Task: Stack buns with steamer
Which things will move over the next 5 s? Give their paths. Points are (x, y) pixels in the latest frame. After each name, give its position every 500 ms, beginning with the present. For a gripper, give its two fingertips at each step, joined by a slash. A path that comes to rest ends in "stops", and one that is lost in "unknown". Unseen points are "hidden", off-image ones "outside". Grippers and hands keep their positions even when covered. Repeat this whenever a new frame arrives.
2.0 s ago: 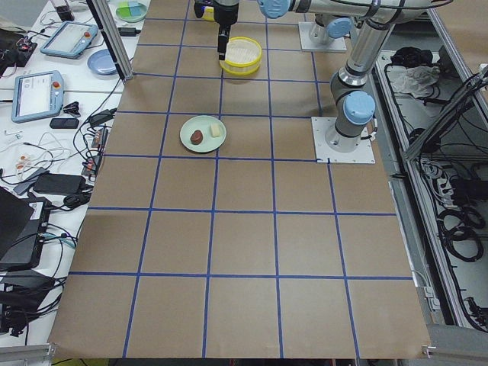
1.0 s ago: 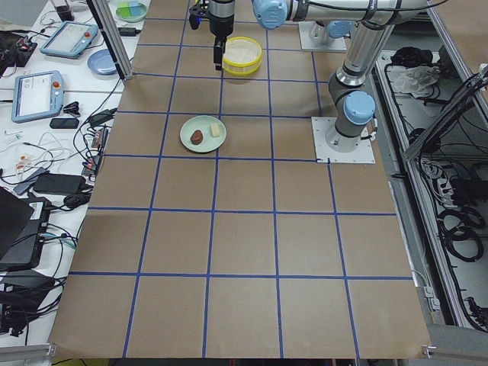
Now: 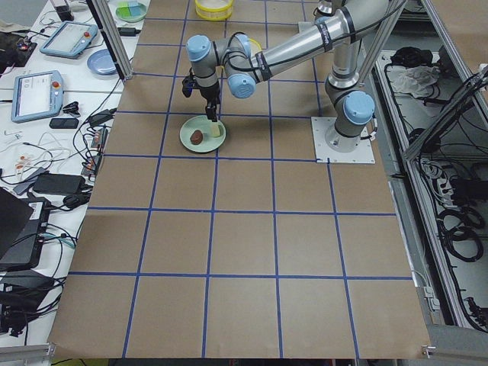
pale yellow bun: (215, 130) (215, 130) (215, 130) (215, 130) (219, 105) (223, 76) (228, 50) (239, 54) (240, 56) (240, 57) hidden
yellow steamer tier: (214, 5) (214, 5) (214, 5) (214, 5) (214, 5) (214, 5) (215, 6) (223, 9) (227, 16) (230, 23) (234, 30)
left gripper: (213, 123)/(211, 117) (213, 126)/(211, 121) (213, 130)/(212, 125) (213, 133)/(212, 128) (218, 108)/(217, 103) (223, 78)/(222, 74) (228, 51)/(227, 47) (239, 55)/(237, 50) (238, 57)/(236, 51) (236, 59)/(235, 52) (220, 77)/(219, 70)

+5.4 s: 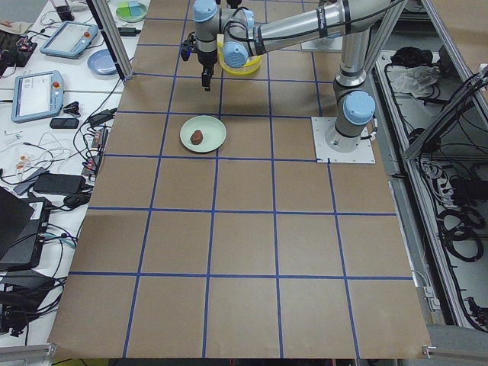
brown bun: (197, 137) (197, 137) (197, 137) (197, 137) (197, 137) (196, 137) (198, 120) (202, 95) (204, 79) hidden hidden
left gripper: (207, 91)/(207, 84) (197, 113)/(199, 106) (188, 135)/(192, 127) (190, 138)/(194, 131) (192, 142)/(196, 135) (192, 141)/(196, 135) (195, 124)/(198, 118) (200, 99)/(202, 93) (211, 74)/(212, 68) (233, 50)/(234, 45) (241, 38)/(242, 33)

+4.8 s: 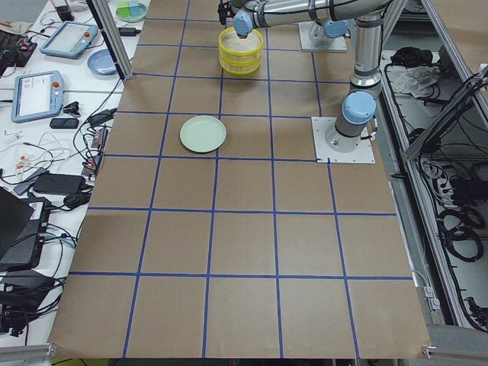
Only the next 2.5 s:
left gripper: (246, 35)/(247, 30) (233, 43)/(234, 38) (220, 51)/(221, 45) (218, 56)/(218, 50) (219, 60)/(220, 55) (220, 64)/(221, 59)

